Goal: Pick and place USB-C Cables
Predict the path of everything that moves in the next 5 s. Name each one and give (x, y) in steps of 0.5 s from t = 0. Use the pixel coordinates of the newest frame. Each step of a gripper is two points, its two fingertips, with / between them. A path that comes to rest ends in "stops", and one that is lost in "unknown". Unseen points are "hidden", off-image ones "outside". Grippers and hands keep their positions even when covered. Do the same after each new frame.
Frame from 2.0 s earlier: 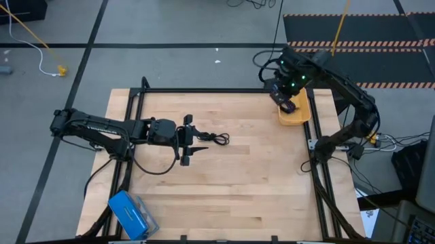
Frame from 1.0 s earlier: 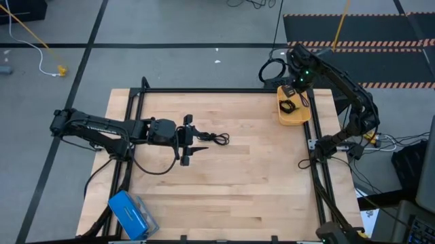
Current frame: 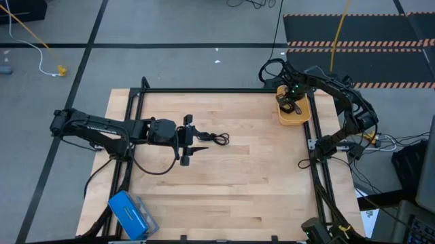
robot's left gripper: (209, 137)/(208, 147) (209, 137)/(208, 147) (209, 137)/(208, 147) (209, 137)/(208, 147) (209, 137)/(208, 147) (209, 137)/(208, 147) (209, 137)/(208, 147) (210, 134)/(210, 145) (190, 135)/(190, 145) (190, 135)/(190, 145) (190, 131)/(190, 141)
robot's right gripper: (291, 100)/(292, 100) (289, 104)/(289, 104) (288, 106)/(289, 105) (287, 107)/(292, 104) (283, 105)/(289, 101) (272, 105)/(276, 101) (264, 122)/(264, 116) (262, 135)/(261, 129) (263, 136)/(263, 134) stops

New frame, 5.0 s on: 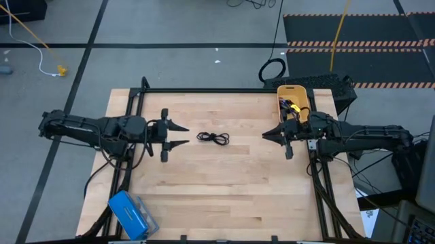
black coiled USB-C cable: (213, 138) (213, 138) (213, 138) (213, 138) (213, 138) (213, 138) (213, 138) (214, 138) (214, 138) (208, 134) (193, 124)
robot's left gripper: (190, 131)/(190, 141) (189, 123)/(190, 133) (194, 124)/(193, 134) (197, 122)/(196, 131) (204, 125)/(203, 134) (210, 126)/(209, 134) (206, 132)/(206, 139) (207, 133)/(207, 140) (207, 135)/(207, 137) (205, 134)/(205, 135) (198, 125)/(198, 127)

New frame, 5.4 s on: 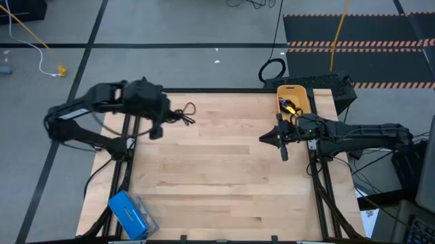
black coiled USB-C cable: (181, 115) (161, 117) (169, 126) (179, 132) (189, 133) (207, 136) (229, 141) (237, 145) stops
robot's left gripper: (177, 116)/(177, 118) (162, 117)/(162, 119) (171, 127)/(171, 128) (183, 133)/(183, 134) (190, 133)/(190, 134) (209, 136)/(209, 137) (233, 142)/(233, 143) (239, 143)/(239, 145) stops
robot's right gripper: (260, 139)/(259, 138) (259, 139)/(259, 138) (259, 139)/(259, 138) (258, 137)/(258, 135) (252, 135)/(252, 134) (243, 134)/(242, 133) (240, 139)/(240, 135) (241, 147)/(240, 135) (241, 147)/(240, 138) (241, 152)/(240, 138) (243, 155)/(242, 140)

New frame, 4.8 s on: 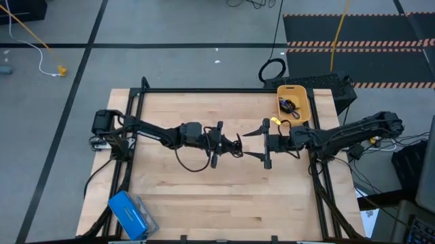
black coiled USB-C cable: (237, 148) (237, 143) (237, 142) (236, 144) (243, 138) (250, 126) (251, 127) (259, 128) (267, 128) (277, 124) (287, 110)
robot's left gripper: (239, 147)/(239, 149) (240, 143)/(240, 145) (240, 143)/(240, 145) (239, 144)/(239, 148) (226, 140)/(225, 148) (218, 136)/(217, 145) (217, 131)/(217, 139) stops
robot's right gripper: (243, 151)/(243, 136) (240, 152)/(240, 136) (237, 142)/(238, 137) (238, 140)/(238, 139) (246, 135)/(246, 134) (252, 123)/(252, 122) (247, 125)/(247, 124) (251, 134)/(251, 133) (259, 133)/(259, 132) (267, 116)/(267, 116) (279, 100)/(280, 100)

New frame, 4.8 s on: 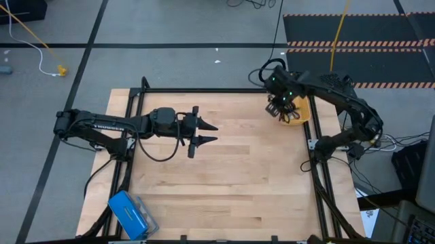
black coiled USB-C cable: (286, 113) (289, 105) stops
robot's left gripper: (218, 129)/(218, 138) (218, 129)/(218, 138) (218, 134)/(217, 143) (218, 135)/(217, 143) (218, 135)/(217, 143) (218, 135)/(217, 143) (217, 134)/(216, 143) (213, 129)/(212, 138) (209, 123)/(208, 132) (195, 120)/(195, 129) (183, 124)/(183, 125)
robot's right gripper: (274, 104)/(275, 104) (285, 97)/(285, 96) (286, 100)/(287, 100) (288, 99)/(289, 98) (288, 99)/(291, 98) (285, 99)/(289, 96) (266, 104)/(270, 100) (260, 115)/(262, 109) (257, 122)/(258, 119) (257, 126)/(257, 126) (257, 124)/(257, 124)

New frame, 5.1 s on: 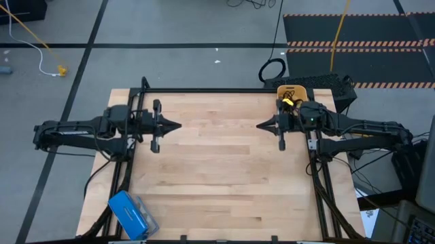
robot's left gripper: (182, 125)/(182, 125) (174, 129)/(174, 130) (172, 134)/(172, 134) stops
robot's right gripper: (257, 125)/(257, 125) (259, 131)/(259, 131) (261, 135)/(261, 135) (261, 135)/(261, 135) (263, 138)/(263, 138) (264, 139)/(264, 139) (267, 139)/(267, 139) (271, 138)/(271, 138) (273, 135)/(273, 135) (272, 140)/(272, 140) (272, 140)/(272, 140)

